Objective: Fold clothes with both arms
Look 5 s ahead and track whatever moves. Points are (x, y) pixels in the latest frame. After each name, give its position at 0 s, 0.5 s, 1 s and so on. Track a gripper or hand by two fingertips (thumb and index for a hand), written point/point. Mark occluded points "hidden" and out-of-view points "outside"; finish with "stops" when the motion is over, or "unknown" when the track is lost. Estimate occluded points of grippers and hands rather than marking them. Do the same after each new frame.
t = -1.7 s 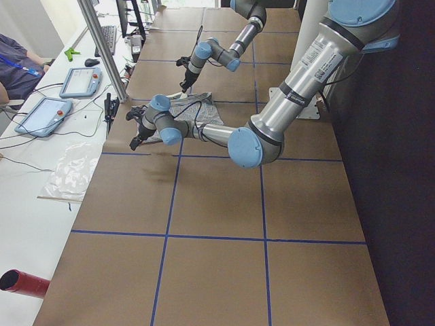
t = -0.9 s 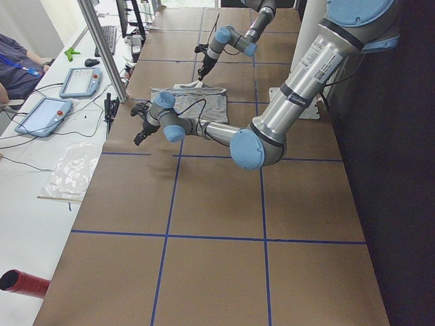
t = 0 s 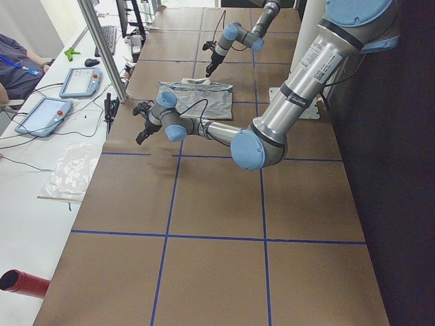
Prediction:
robot's right gripper: (207, 77)/(208, 76) (209, 74)/(214, 67) (219, 80)/(221, 72) (230, 87)/(227, 78) (235, 90)/(231, 83) (232, 88)/(231, 86) (231, 88)/(229, 85) (230, 89)/(228, 86) (230, 90)/(228, 87) (230, 89)/(229, 88) (226, 81)/(226, 81)

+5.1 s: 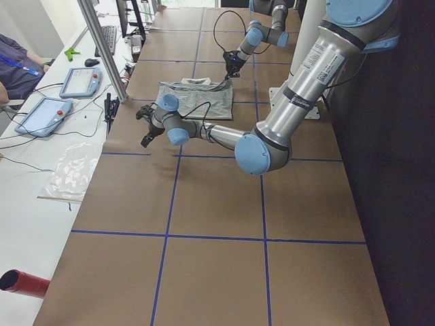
robot's left gripper: (145, 146)/(156, 136) (145, 146)/(156, 136) (146, 145)/(156, 135) (157, 138)/(166, 126) (192, 120)/(196, 105) (215, 114)/(214, 105) (224, 115)/(223, 108) (228, 116)/(227, 109) (230, 117)/(228, 109) (230, 116)/(229, 110) (230, 113)/(230, 112)
robot's right gripper: (226, 79)/(226, 79) (231, 75)/(231, 75) (234, 78)/(232, 72) (231, 74)/(229, 67) (226, 66)/(227, 63) (221, 61)/(224, 60) stops

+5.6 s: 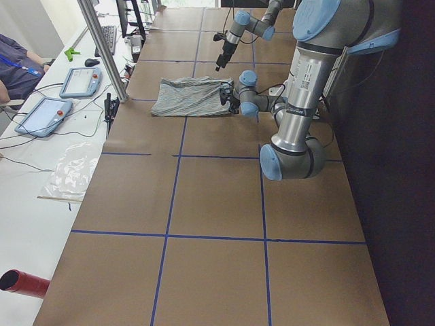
striped polo shirt: (194, 98) (194, 98) (194, 98) (194, 98) (194, 98) (194, 98) (194, 97) (196, 97) (201, 97) (206, 97) (209, 97)
hand on the right: (46, 69)/(50, 71) (46, 69)/(50, 71) (46, 69)/(50, 71) (46, 69)/(50, 71) (46, 69)/(50, 71) (46, 69)/(50, 71) (46, 69)/(50, 71) (43, 68)/(45, 70) (35, 65)/(36, 68) (28, 61)/(26, 65) (22, 61)/(20, 66)
robot's left gripper: (230, 111)/(230, 111) (230, 110)/(230, 109) (230, 109)/(230, 109) (230, 109)/(230, 109) (230, 109)/(230, 109) (230, 109)/(230, 109) (230, 109)/(230, 108) (231, 107)/(231, 107) (236, 95)/(236, 95) (244, 85)/(244, 84) (237, 87)/(237, 86)
robot's right gripper: (217, 71)/(223, 68) (219, 78)/(225, 75) (224, 83)/(230, 79) (224, 88)/(231, 84) (222, 89)/(229, 84) (222, 89)/(229, 85) (223, 89)/(226, 88) (224, 88)/(224, 88) (227, 80)/(227, 80) (239, 69)/(240, 68) (235, 71)/(235, 71)

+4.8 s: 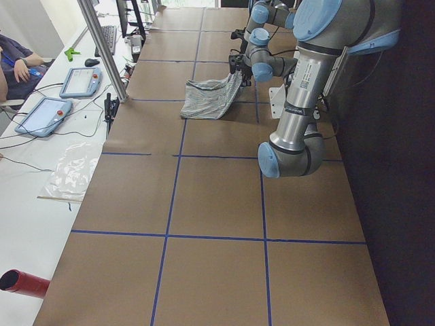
striped polo shirt: (210, 96) (207, 98) (205, 100) (203, 100) (202, 100) (202, 100) (202, 100) (202, 100) (202, 99) (199, 98) (197, 96)
hand on the left: (30, 75)/(26, 81) (29, 68)/(29, 74) (29, 60)/(32, 66) stops
hand on the right: (22, 59)/(20, 63) (22, 67)/(21, 72) (21, 75)/(23, 81) (20, 77)/(24, 84) stops
robot's left gripper: (242, 86)/(242, 85) (223, 89)/(223, 89) (204, 93)/(204, 92) (193, 102)/(193, 102) (190, 110)/(190, 110) (184, 114)/(186, 106) (176, 119)/(182, 107) stops
robot's right gripper: (238, 71)/(239, 70) (225, 73)/(226, 73) (211, 80)/(212, 80) (198, 85)/(198, 85) (194, 87)/(194, 87) (189, 86)/(194, 84) (190, 86)/(198, 80) (204, 95)/(209, 86) (206, 96)/(210, 86) (198, 93)/(202, 83) (189, 91)/(194, 81)

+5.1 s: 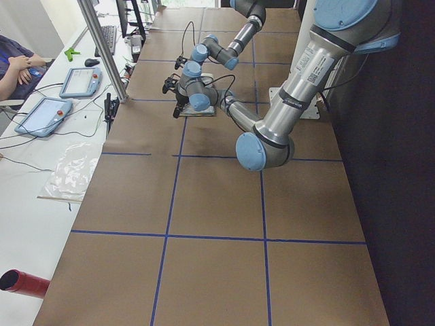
robot's left gripper: (176, 118)/(182, 105) (177, 118)/(182, 106) (178, 116)/(183, 104) (188, 112)/(194, 100) (184, 125)/(195, 114) (175, 160)/(189, 148) (182, 206)/(193, 188) (186, 234)/(195, 211) (188, 240)/(196, 216) (189, 243)/(198, 219) (190, 245)/(198, 221)
robot's right gripper: (185, 90)/(189, 79) (172, 81)/(177, 72) (170, 76)/(176, 67) (182, 59)/(186, 50) (203, 30)/(202, 22) (221, 13)/(219, 6) (231, 14)/(231, 8) (232, 14)/(232, 8) (231, 14)/(232, 8) stops

